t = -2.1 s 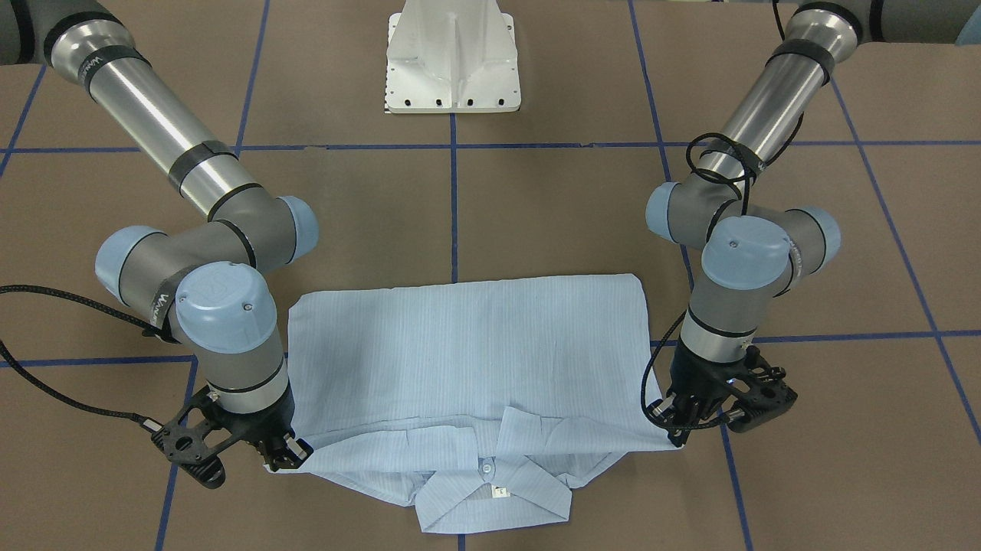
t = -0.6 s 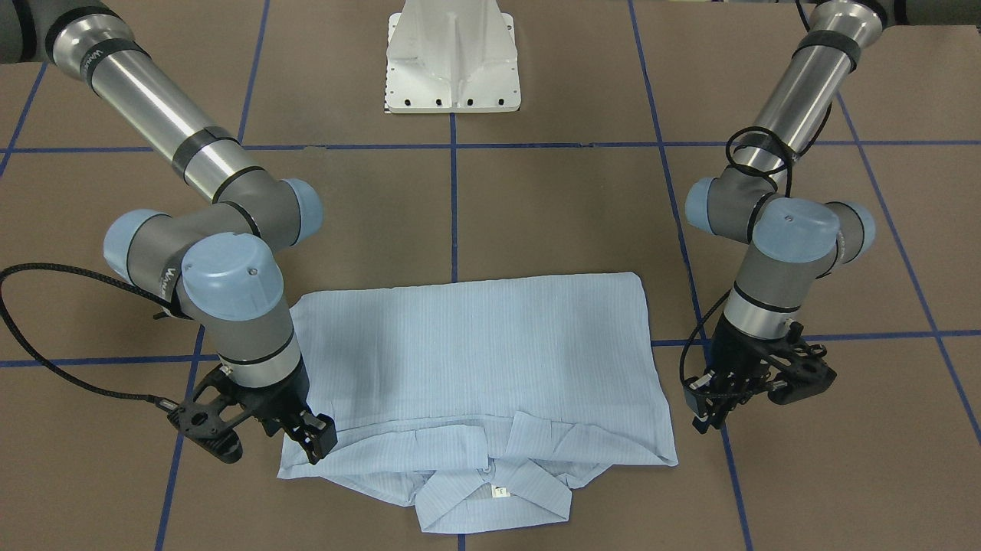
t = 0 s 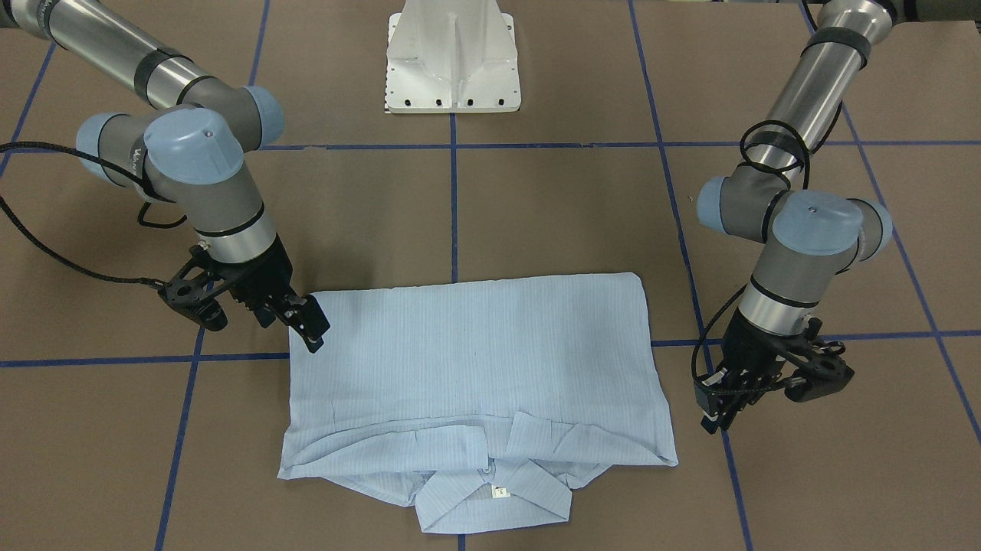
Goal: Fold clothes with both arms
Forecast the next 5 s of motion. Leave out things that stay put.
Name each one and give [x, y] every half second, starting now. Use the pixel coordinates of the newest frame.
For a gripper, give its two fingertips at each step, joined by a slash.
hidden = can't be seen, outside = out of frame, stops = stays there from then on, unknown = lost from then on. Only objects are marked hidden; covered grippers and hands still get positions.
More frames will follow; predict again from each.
light blue shirt: [477, 389] [477, 389] [477, 389] [477, 389] [472, 376] [461, 344] [436, 279] [424, 255] [413, 231] [409, 223] [409, 223]
robot's left gripper: [719, 427]/[706, 431] [716, 427]/[704, 430] [717, 426]/[705, 429] [719, 427]/[706, 429] [719, 427]/[706, 430] [706, 422]/[693, 424] [640, 353]/[631, 352] [595, 278]/[575, 277] [588, 259]/[566, 265] [584, 242]/[563, 251] [588, 227]/[567, 236]
robot's right gripper: [316, 349]/[272, 326] [335, 320]/[293, 299] [327, 328]/[287, 306] [315, 327]/[289, 311] [314, 300]/[314, 300] [338, 203]/[338, 203] [347, 114]/[346, 113] [339, 73]/[335, 71] [351, 102]/[320, 86] [342, 195]/[299, 172] [341, 218]/[296, 198]

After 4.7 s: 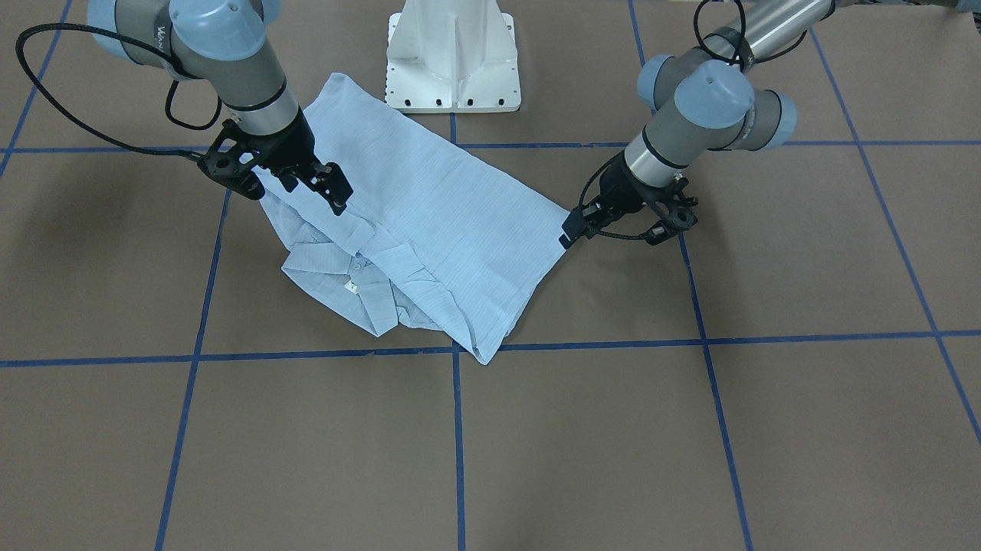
light blue shirt: [409, 223] [409, 223] [409, 223] [409, 223] [425, 234] [465, 269] [502, 319] [504, 321] stops
robot's left gripper: [584, 237]/[563, 246] [592, 220]/[570, 230] [577, 216]/[555, 227] [567, 223]/[549, 232] [580, 247]/[579, 248] [618, 344]/[617, 345] [625, 441]/[624, 441] [649, 407]/[625, 416] [671, 365]/[648, 371] [680, 360]/[657, 365] [687, 356]/[664, 360]
robot's right gripper: [340, 210]/[296, 189] [341, 223]/[296, 204] [339, 239]/[295, 219] [335, 247]/[291, 227] [336, 253]/[292, 233] [336, 255]/[292, 235] [339, 255]/[295, 235] [397, 245]/[349, 231] [438, 215]/[386, 216] [460, 198]/[411, 213] [463, 195]/[421, 215]

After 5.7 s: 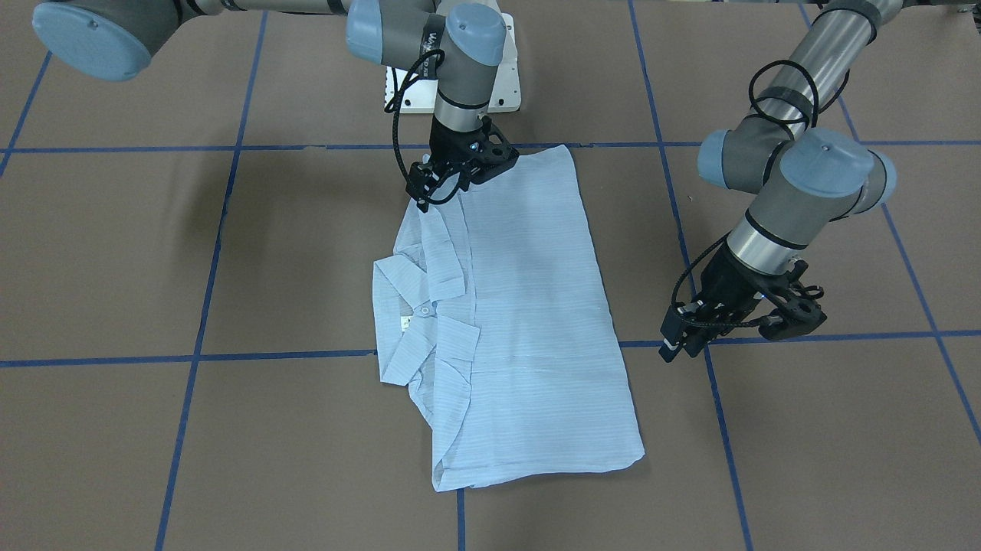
light blue shirt: [507, 324] [507, 324] [507, 323] [507, 323] [507, 323] [502, 323] [493, 322] [482, 321] [457, 321] stops
robot's right gripper: [461, 190]/[423, 210] [454, 194]/[417, 213] [404, 206]/[365, 226] [351, 198]/[309, 219] [378, 207]/[332, 226] [437, 246]/[393, 266] [436, 272]/[391, 290] [374, 286]/[327, 306] [322, 284]/[271, 308] [326, 280]/[270, 298] [378, 241]/[325, 234]

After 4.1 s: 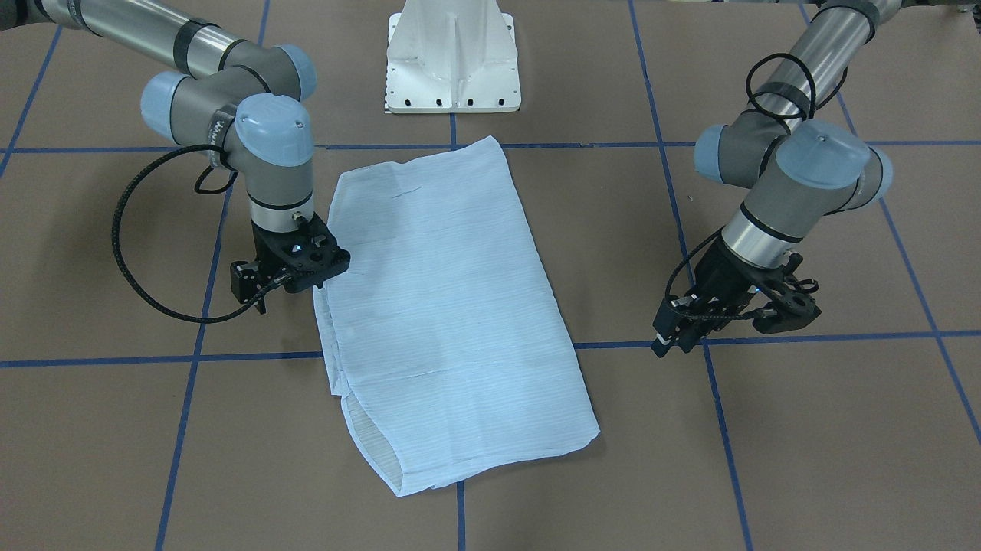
robot's left gripper: [680, 350]/[656, 354] [679, 348]/[655, 352] [678, 347]/[654, 351] [677, 347]/[652, 350] [676, 345]/[650, 349] [673, 343]/[647, 347] [672, 342]/[646, 346] [671, 342]/[646, 346] [670, 341]/[645, 345] [665, 337]/[640, 341] [624, 301]/[602, 306]
robot's right gripper: [317, 286]/[265, 309] [338, 273]/[281, 284] [390, 228]/[343, 214] [394, 211]/[368, 185] [377, 199]/[355, 173] [374, 198]/[356, 172] [374, 197]/[356, 171] [373, 196]/[356, 172] [369, 188]/[364, 181] [370, 183]/[370, 183] [391, 167]/[390, 167]

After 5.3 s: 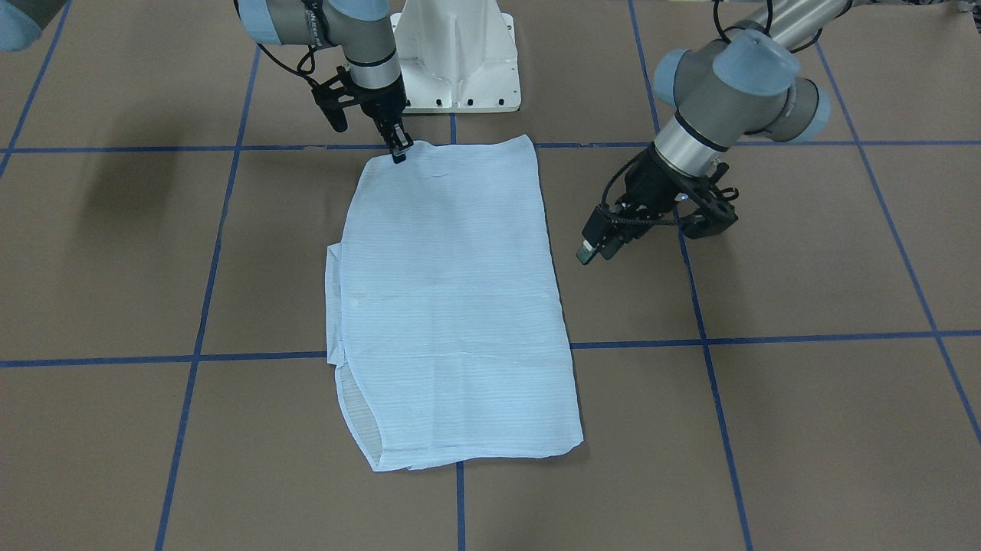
light blue shirt: [452, 308] [452, 308] [452, 308] [452, 308] [452, 308] [452, 307] [453, 299] [454, 296] [455, 298] [457, 315] [461, 337]
robot's left gripper: [603, 260]/[581, 264] [548, 193]/[529, 200] [538, 160]/[520, 169] [537, 149]/[518, 158] [532, 145]/[518, 152] [524, 146]/[524, 147] [523, 133]/[523, 133] [518, 95]/[518, 95] [515, 142]/[515, 142] [540, 237]/[540, 237] [567, 331]/[567, 331]
robot's right gripper: [399, 161]/[399, 161] [398, 161]/[398, 161] [398, 161]/[397, 161] [397, 161]/[397, 161] [398, 161]/[397, 161] [397, 161]/[397, 161] [398, 159]/[397, 158] [391, 130]/[390, 129] [391, 163]/[391, 163] [411, 275]/[411, 275] [413, 363]/[413, 362]

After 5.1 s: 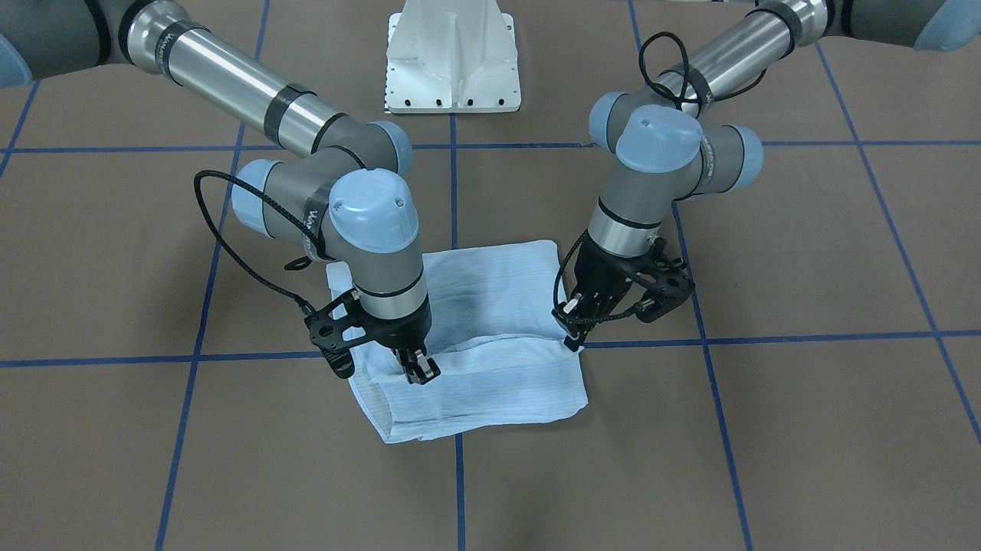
robot's left gripper: [571, 346]/[570, 346] [580, 376]/[579, 376] [585, 393]/[584, 394] [606, 401]/[588, 412] [654, 418]/[634, 426] [745, 400]/[717, 398] [870, 371]/[834, 361] outside/[923, 308] outside/[944, 227] outside/[964, 209] outside/[971, 215]
robot's right gripper: [414, 375]/[414, 375] [423, 405]/[422, 404] [416, 418]/[415, 417] [411, 451]/[381, 417] [315, 463]/[269, 429] [141, 438]/[76, 427] outside outside outside outside outside

